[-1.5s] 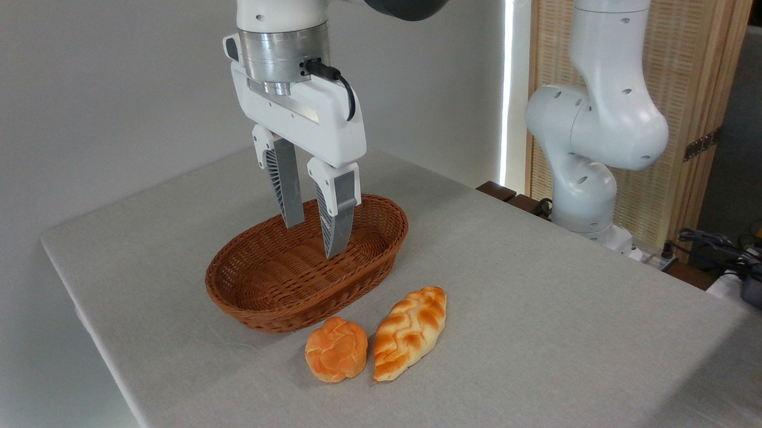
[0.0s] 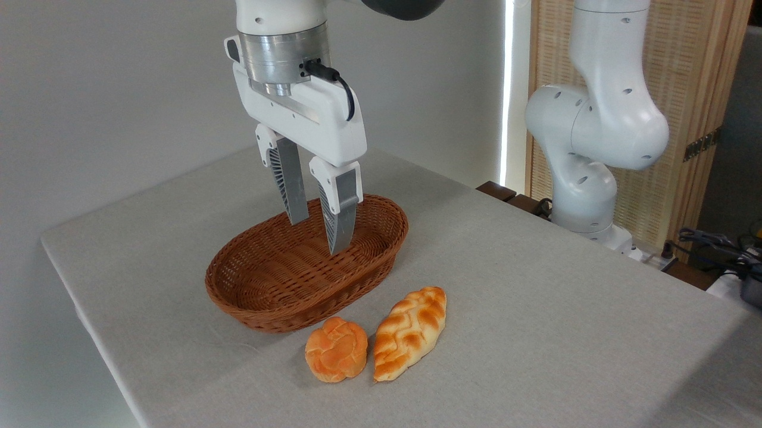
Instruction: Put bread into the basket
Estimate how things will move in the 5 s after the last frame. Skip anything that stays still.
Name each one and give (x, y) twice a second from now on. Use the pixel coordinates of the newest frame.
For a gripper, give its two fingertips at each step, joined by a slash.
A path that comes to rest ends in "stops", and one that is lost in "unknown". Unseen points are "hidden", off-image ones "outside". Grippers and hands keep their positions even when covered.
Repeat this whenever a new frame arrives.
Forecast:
long braided bread: (410, 333) (410, 333) (410, 333) (410, 333) (413, 331) (418, 330) (421, 328) (421, 324) (376, 282) (320, 231) (307, 229)
robot gripper: (299, 221)/(339, 253) (306, 222)/(347, 252) (318, 231)/(357, 262) (357, 281)/(396, 313) (389, 312)/(426, 346) (401, 317)/(433, 352) (408, 324)/(428, 345) (410, 324)/(424, 340) (366, 281)/(377, 296) (312, 228)/(319, 243) (300, 225)/(307, 239)

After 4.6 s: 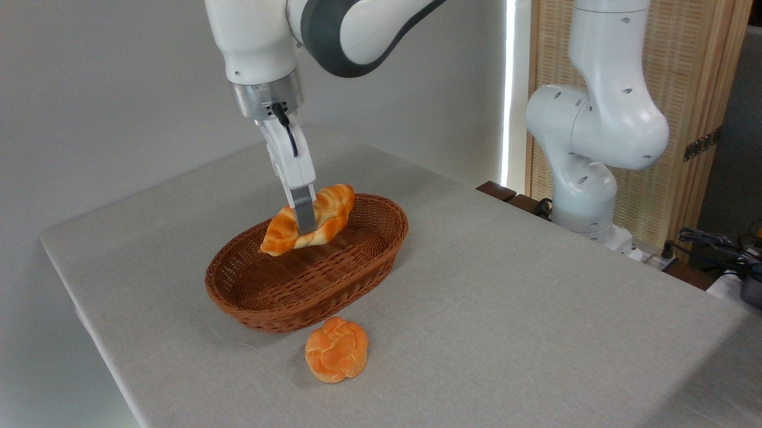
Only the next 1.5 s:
long braided bread: (308, 221) (307, 231) (337, 271) (335, 270)
robot gripper: (301, 218)/(307, 232) (300, 227)/(307, 241) (289, 221)/(306, 253) (269, 225)/(306, 259)

